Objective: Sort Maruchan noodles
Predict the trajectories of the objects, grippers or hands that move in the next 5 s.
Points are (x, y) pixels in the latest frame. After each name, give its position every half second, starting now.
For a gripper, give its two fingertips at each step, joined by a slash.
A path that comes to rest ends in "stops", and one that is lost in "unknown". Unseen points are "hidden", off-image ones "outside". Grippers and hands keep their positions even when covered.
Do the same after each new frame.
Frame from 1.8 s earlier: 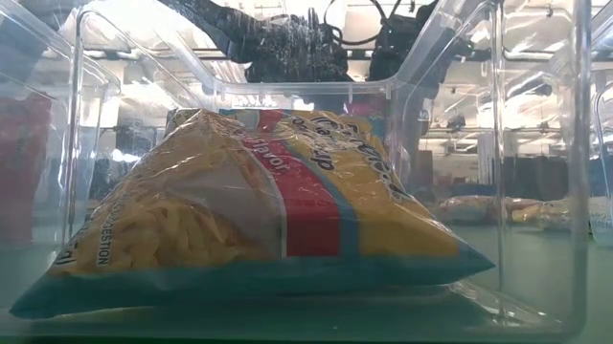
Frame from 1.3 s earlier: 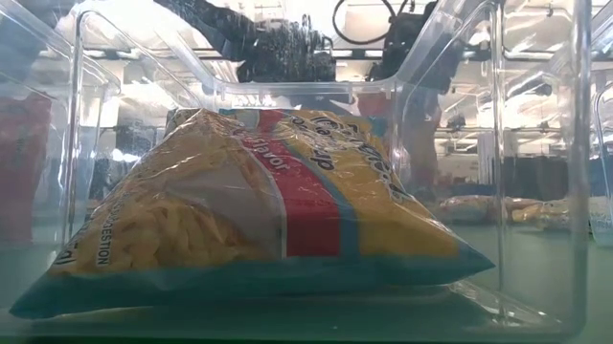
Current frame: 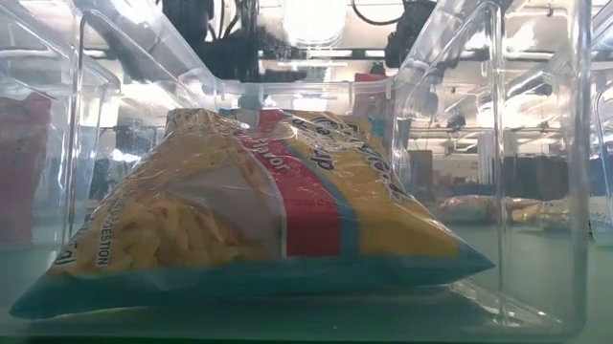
red noodle packet: (379, 111) (368, 96) (356, 82) (345, 67) (344, 66) (343, 67) (343, 68) (345, 66) (347, 64) (348, 63) (341, 39)
left gripper: (263, 105)/(230, 110) (285, 89)/(257, 104) (306, 73)/(284, 99) (328, 57)/(311, 94) (328, 57)/(311, 94) (330, 53)/(314, 94) (328, 53)/(314, 91) (326, 55)/(315, 85) (325, 59)/(317, 77) (322, 60)/(317, 71) (316, 37)/(312, 48)
right gripper: (395, 103)/(407, 107) (383, 89)/(394, 94) (372, 74)/(381, 80) (360, 59)/(368, 67) (359, 58)/(367, 66) (357, 57)/(365, 65) (356, 57)/(364, 64) (362, 54)/(374, 67) (369, 51)/(386, 70) (388, 48)/(413, 74) (419, 49)/(448, 78)

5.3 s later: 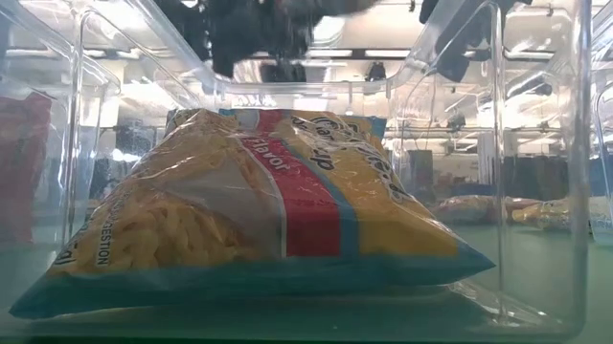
pale yellow noodle packet: (548, 214) (548, 214) (548, 214) (548, 214) (548, 214) (548, 214) (548, 214) (548, 214) (548, 214) (539, 214) (507, 213)
left gripper: (311, 8)/(306, 17) outside outside outside outside outside (279, 75)/(245, 81) (302, 93)/(273, 100) (304, 96)/(274, 105) (290, 97)/(258, 105) (281, 100)/(248, 107)
right gripper: (433, 53)/(455, 80) (434, 59)/(459, 83) (435, 66)/(463, 87) (436, 69)/(465, 88) (434, 76)/(466, 89) (443, 103)/(479, 91) (473, 113)/(533, 147) (494, 153)/(553, 181) (513, 189)/(563, 196) (518, 203)/(555, 204) (498, 203)/(526, 204)

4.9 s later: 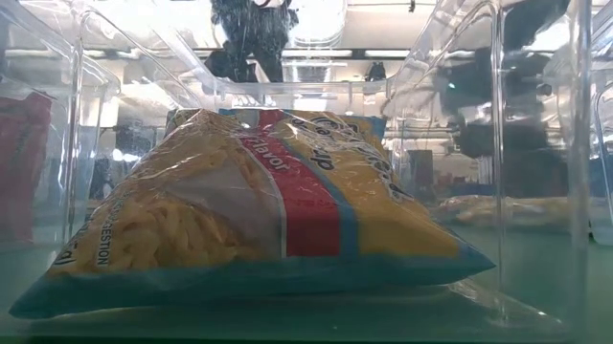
pale yellow noodle packet: (512, 213) (487, 213) (461, 212) (436, 212) (412, 210) hidden hidden hidden (395, 169) (403, 129) (404, 118)
left gripper: (282, 97)/(249, 105) (277, 110)/(244, 116) (273, 122)/(239, 127) (268, 134)/(235, 139) (283, 158)/(249, 162) (314, 166)/(284, 173) (340, 172)/(311, 182) (342, 170)/(314, 179) (364, 140)/(339, 158) (382, 88)/(360, 122) (387, 76)/(364, 114)
right gripper: (503, 203)/(532, 204) (478, 203)/(503, 204) (454, 204)/(475, 204) (429, 204)/(446, 204) (417, 205)/(433, 205) (411, 205)/(428, 205) (407, 205)/(423, 205) (412, 194)/(427, 196) (424, 150)/(437, 154) (426, 106)/(439, 110) (421, 96)/(434, 100)

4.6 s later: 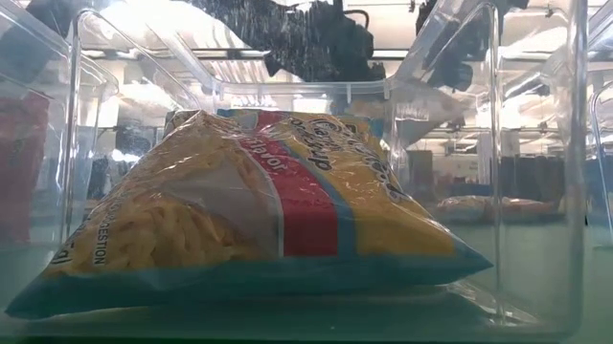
pale yellow noodle packet: (404, 120) (404, 118) (404, 116) (405, 115) (408, 113) (421, 105) (493, 84) (560, 46) (584, 30) (600, 21) (605, 60)
left gripper: (385, 76)/(364, 115) (387, 76)/(364, 114) (390, 75)/(364, 113) (393, 75)/(364, 113) (395, 75)/(364, 113) (391, 76)/(359, 113) (391, 76)/(383, 105) (369, 84)/(364, 119) (354, 97)/(346, 125) (345, 105)/(335, 129) (364, 76)/(352, 106)
right gripper: (426, 97)/(439, 101) (419, 96)/(432, 100) (413, 94)/(426, 98) (410, 94)/(423, 97) (412, 92)/(425, 96) (423, 84)/(437, 88) (487, 63)/(500, 67) (546, 29)/(559, 32) (566, 17)/(580, 21) (578, 10)/(594, 13) (556, 44)/(592, 28)

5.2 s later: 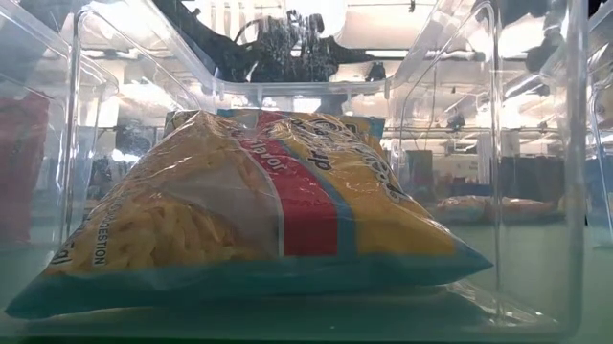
pale yellow noodle packet: (607, 86) (609, 153) stops
yellow and teal noodle packet: (469, 208) (469, 208) (469, 208) (469, 208) (465, 208) (462, 208) (436, 208) (425, 208) (420, 208) (415, 208) (411, 207)
left gripper: (377, 57)/(364, 91) (377, 44)/(375, 74) (379, 30)/(381, 60) (375, 31)/(378, 61) (358, 32)/(363, 58) (341, 32)/(349, 55) (314, 33)/(316, 53) (302, 81)/(283, 100) (296, 109)/(275, 126) (291, 136)/(268, 152) (289, 153)/(265, 167)
right gripper: (541, 67)/(589, 38) (540, 82)/(584, 67) (528, 87)/(577, 73) (469, 110)/(536, 91) (453, 154)/(503, 145) (436, 199)/(469, 199) (423, 199)/(449, 199) (417, 201)/(436, 201) (414, 201)/(432, 201) (411, 201)/(428, 201) (410, 201)/(426, 201)

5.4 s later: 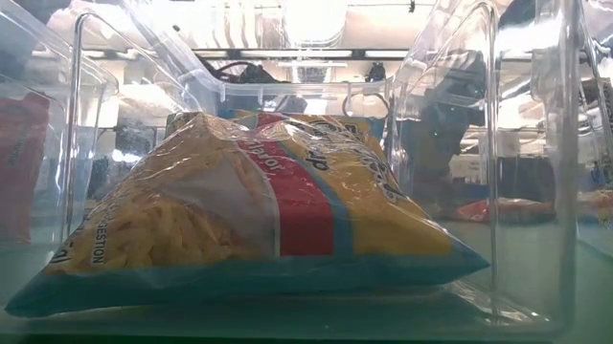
yellow and teal noodle packet: (408, 206) (395, 201) hidden hidden hidden hidden hidden hidden hidden hidden hidden
left gripper: (297, 153)/(273, 167) (311, 148)/(287, 162) (317, 148)/(293, 162) (321, 148)/(297, 162) (321, 153)/(302, 167) (321, 153)/(302, 167) (316, 158)/(297, 172) (311, 162)/(297, 172) (316, 158)/(302, 167) (318, 150)/(306, 160) (321, 143)/(311, 153)
right gripper: (408, 201)/(424, 201) (400, 196)/(416, 198) (395, 193)/(410, 196) (389, 191)/(404, 195) (385, 191)/(400, 195) (385, 191)/(400, 195) (385, 191)/(400, 195) (387, 191)/(402, 195) (385, 191)/(400, 195) (382, 182)/(404, 186) (378, 172)/(407, 177)

